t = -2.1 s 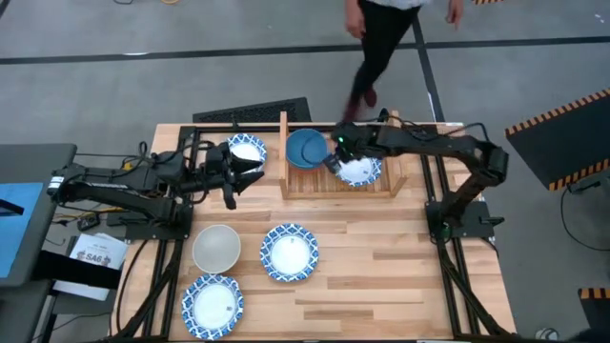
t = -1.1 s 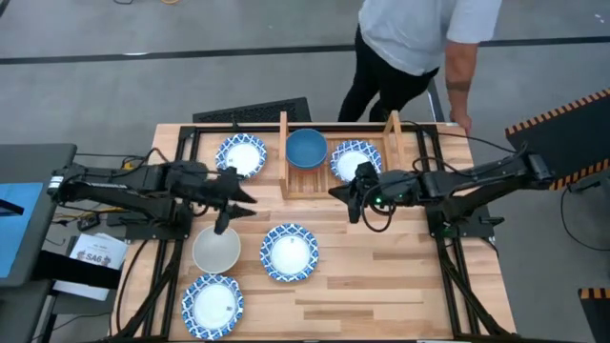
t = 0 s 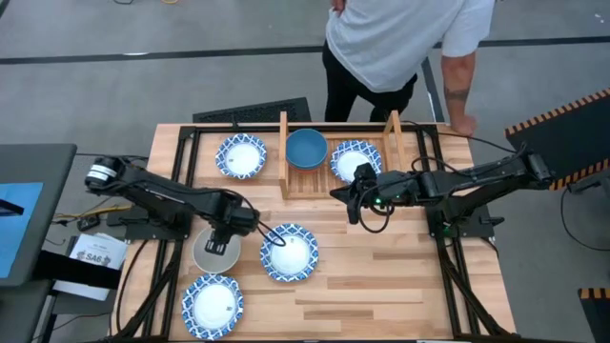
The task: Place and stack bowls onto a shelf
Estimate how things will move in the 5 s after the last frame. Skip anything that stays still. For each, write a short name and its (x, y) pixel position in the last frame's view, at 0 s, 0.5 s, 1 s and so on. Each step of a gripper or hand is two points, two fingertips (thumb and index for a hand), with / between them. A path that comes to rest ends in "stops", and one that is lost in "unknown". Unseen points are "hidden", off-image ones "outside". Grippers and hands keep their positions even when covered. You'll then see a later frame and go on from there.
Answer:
white bowl: (216, 251) (221, 253) (252, 216) (290, 168) (313, 141) (308, 139) (306, 141) (304, 144) stops
robot's left gripper: (230, 226)/(227, 236) (228, 232)/(228, 233) (254, 201)/(254, 201) (289, 140)/(289, 140) (305, 123)/(305, 123) (296, 123)/(296, 123) (294, 130)/(294, 130) (293, 127)/(295, 130) (305, 112)/(311, 119) (326, 109)/(331, 116) (279, 119)/(282, 126)
robot's right gripper: (331, 194)/(331, 192) (331, 194)/(331, 193) (330, 194)/(330, 192) (329, 193)/(329, 191) (329, 194)/(329, 193) (329, 194)/(329, 193) (329, 194)/(329, 193) (329, 194)/(329, 193) (329, 194)/(329, 193) (329, 194)/(329, 193) (324, 174)/(325, 173)

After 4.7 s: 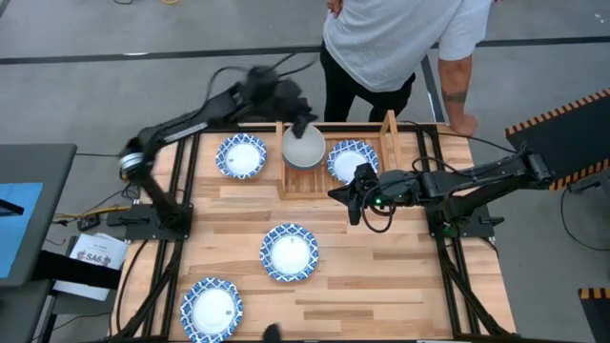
blue patterned paper bowl: (289, 252) (289, 252) (289, 252) (289, 252) (289, 252) (289, 252) (289, 252) (289, 252) (286, 253) (273, 257) (265, 259)
robot's left gripper: (313, 108)/(318, 115) (255, 121)/(257, 129) (235, 124)/(236, 132) (236, 127)/(237, 135) (236, 127)/(237, 135) (238, 130)/(240, 138) (242, 141)/(243, 150) (243, 147)/(243, 156) (247, 159)/(246, 169) stops
robot's right gripper: (329, 194)/(329, 193) (311, 156)/(311, 156) (295, 130)/(295, 130) (290, 127)/(290, 127) (297, 127)/(297, 127) (301, 127)/(302, 127) (334, 187)/(335, 186) (328, 205)/(330, 203) (316, 245)/(324, 240) (307, 252)/(316, 249) (296, 259)/(304, 258)

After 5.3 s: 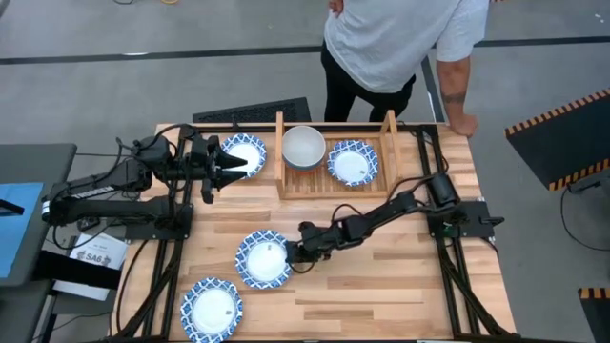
blue patterned paper bowl: (264, 259) (283, 254) (329, 240) (349, 179) (357, 154) (356, 156) stops
hand on the right: (450, 127)/(464, 136) (450, 127)/(464, 136) (450, 127)/(464, 136) (450, 127)/(464, 136) (449, 127)/(463, 136) (436, 107)/(444, 111) (408, 114)/(416, 121) (385, 69)/(391, 74) (362, 23)/(366, 27) outside outside
hand on the left: (342, 8)/(337, 17) (345, 4)/(341, 13) (351, 1)/(346, 7) outside outside outside outside outside outside outside outside
robot's left gripper: (248, 163)/(247, 172) (248, 163)/(247, 173) (248, 163)/(247, 173) (247, 161)/(247, 170) (247, 161)/(247, 171) (247, 162)/(247, 171) (247, 162)/(247, 171) (247, 159)/(247, 168) (246, 152)/(247, 161) (248, 153)/(251, 161) (242, 179)/(246, 188)
robot's right gripper: (286, 262)/(293, 262) (291, 261)/(293, 261) (350, 243)/(350, 243) (360, 196)/(360, 196) (364, 171)/(364, 172) (361, 169)/(363, 172) (358, 170)/(365, 179) (357, 174)/(365, 180) (348, 180)/(349, 180) (343, 174)/(344, 174) (343, 174)/(344, 173)

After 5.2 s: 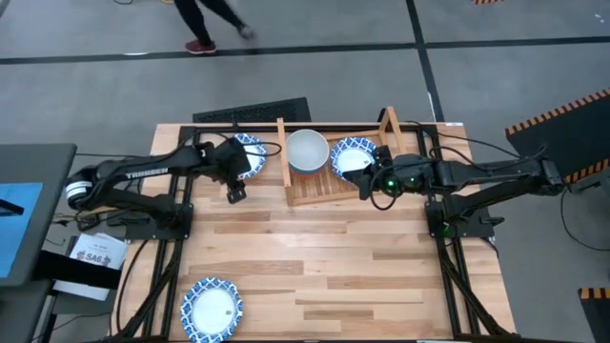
blue patterned paper bowl: (241, 156) (241, 156) (242, 154) (241, 140) (299, 124) (352, 149) (361, 156) (361, 157) stops
robot's left gripper: (242, 173)/(246, 184) (240, 171)/(242, 182) (241, 171)/(243, 179) (241, 162)/(241, 162) (289, 151)/(289, 151) (338, 170)/(338, 170) (352, 172)/(352, 172) (355, 166)/(354, 169) (358, 164)/(357, 176) (331, 128)/(333, 140) (284, 129)/(284, 129)
robot's right gripper: (343, 174)/(344, 173) (343, 174)/(344, 173) (343, 174)/(344, 173) (340, 168)/(341, 168) (344, 145)/(345, 144) (362, 124)/(361, 123) (360, 125)/(360, 124) (359, 125)/(359, 124) (359, 127)/(358, 126) (359, 124)/(359, 123) (359, 166)/(360, 165)

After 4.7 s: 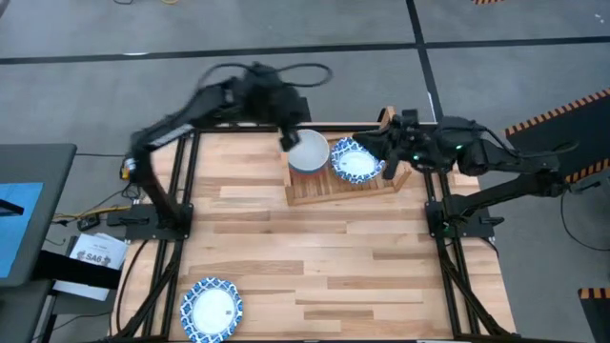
robot's left gripper: (306, 116)/(308, 120) (272, 137)/(272, 137) (258, 135)/(258, 135) (259, 136)/(259, 136) (259, 138)/(259, 138) (260, 139)/(260, 139) (249, 155)/(249, 155) (255, 161)/(255, 161) (255, 151)/(255, 151) stops
robot's right gripper: (354, 135)/(355, 133) (368, 183)/(368, 183) (368, 178)/(368, 178) (367, 176)/(367, 176) (360, 173)/(360, 173) (356, 176)/(356, 176) (349, 175)/(350, 174) (334, 182)/(334, 182) (297, 193)/(297, 193) (293, 192)/(293, 192) (276, 193)/(276, 193)

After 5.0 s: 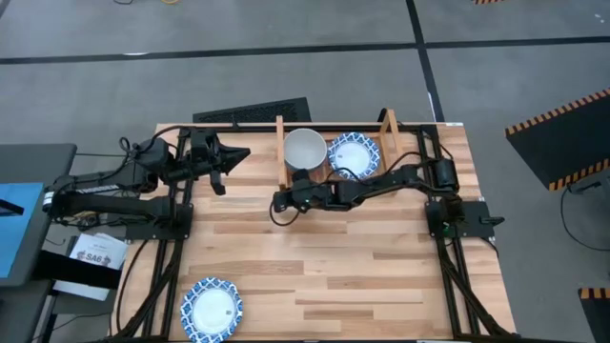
blue patterned paper bowl: (212, 310) (212, 310) (212, 310) (212, 310) (212, 310) (212, 310) (212, 309) (213, 309) (259, 274) (334, 213) (376, 167)
robot's left gripper: (250, 150)/(250, 150) (250, 150)/(250, 150) (250, 150)/(250, 150) (252, 156)/(252, 156) (253, 204)/(253, 204) (238, 272)/(236, 276) (229, 273)/(224, 286) (224, 278)/(220, 291) (247, 253)/(247, 253) (317, 196)/(317, 196) (355, 154)/(355, 154)
robot's right gripper: (276, 193)/(276, 193) (291, 192)/(291, 192) (283, 184)/(283, 184) (297, 193)/(298, 193) (339, 215)/(339, 215) (335, 214)/(335, 213) (335, 214)/(335, 213) (336, 214)/(336, 214) (343, 208)/(344, 208) (362, 175)/(362, 175) (379, 157)/(379, 157)

